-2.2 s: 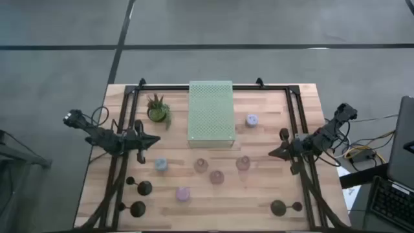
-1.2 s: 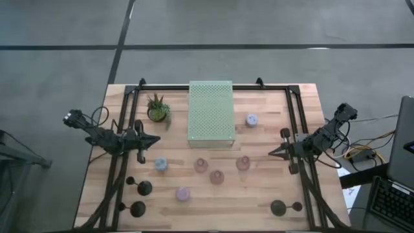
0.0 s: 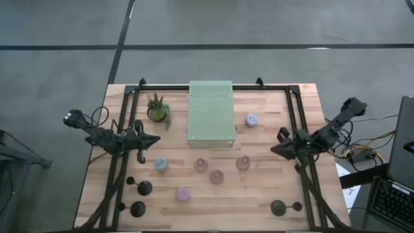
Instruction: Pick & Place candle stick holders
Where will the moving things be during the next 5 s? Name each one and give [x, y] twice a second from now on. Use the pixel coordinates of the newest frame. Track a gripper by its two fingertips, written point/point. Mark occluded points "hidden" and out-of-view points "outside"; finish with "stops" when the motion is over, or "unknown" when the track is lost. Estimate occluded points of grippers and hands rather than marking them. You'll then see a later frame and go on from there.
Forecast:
robot's right gripper: [270, 151]/[270, 150] [256, 163]/[257, 154] [246, 172]/[249, 159] [244, 168]/[248, 155] [243, 167]/[247, 155] [243, 166]/[247, 155] [243, 165]/[246, 155] [243, 163]/[246, 156] [244, 163]/[245, 158] [242, 162]/[244, 155] [244, 163]/[249, 151]

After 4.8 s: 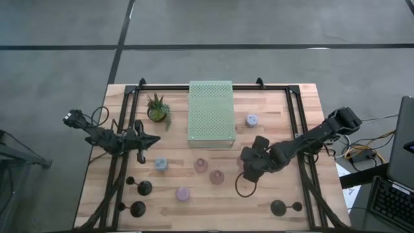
pink glass candlestick holder: [244, 162] [244, 162] [244, 162] [244, 162] [241, 159] [236, 153] [230, 120] [225, 92] hidden hidden hidden
robot's right gripper: [244, 163]/[248, 153] [242, 163]/[246, 151] [244, 162]/[247, 152] [244, 160]/[246, 153] [239, 162]/[241, 155] [231, 157]/[232, 149] [224, 121]/[226, 113] [221, 94]/[225, 88] [223, 85]/[227, 79] stops

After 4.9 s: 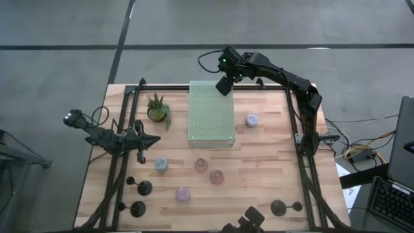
robot's right gripper: [224, 82]/[229, 77] [222, 83]/[227, 78] [221, 84]/[227, 77] [218, 83]/[226, 73] [213, 102]/[218, 89] [211, 144]/[211, 128] [216, 169]/[214, 153] [216, 177]/[214, 162] [217, 182]/[215, 168] stops

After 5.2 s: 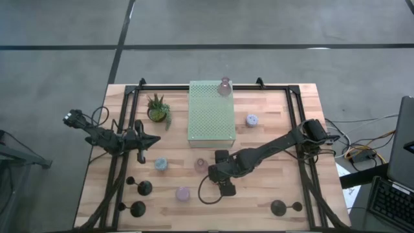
pink glass candlestick holder: [217, 177] [217, 177] [217, 177] [217, 177] [216, 174] [215, 168] [215, 133] [219, 104] [221, 102] stops
robot's right gripper: [217, 184]/[215, 169] [216, 184]/[214, 170] [216, 183]/[215, 170] [216, 181]/[215, 173] [215, 180]/[214, 172] [213, 170]/[212, 161] [213, 136]/[214, 127] [218, 105]/[220, 98] [221, 100]/[224, 94] stops

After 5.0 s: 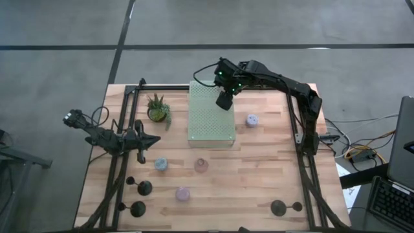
robot's right gripper: [222, 99]/[225, 93] [223, 101]/[227, 96] [221, 101]/[226, 93] [220, 98]/[226, 86] [214, 121]/[217, 107] [205, 155]/[204, 140] [202, 166]/[199, 152] [202, 170]/[199, 157] [201, 171]/[197, 158] [201, 171]/[198, 160] [203, 172]/[200, 163]

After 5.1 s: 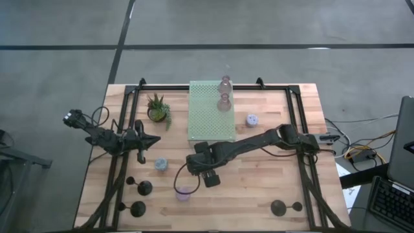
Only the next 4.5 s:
pink glass candlestick holder: hidden hidden hidden [219, 140] [223, 121] stops
robot's right gripper: [202, 172]/[200, 163] [202, 171]/[200, 165] [203, 168]/[201, 160] [217, 141]/[217, 133] [224, 119]/[226, 112] [226, 118]/[228, 111] [225, 120]/[227, 113] [224, 121]/[227, 114] [223, 121]/[225, 114] [221, 120]/[223, 111]

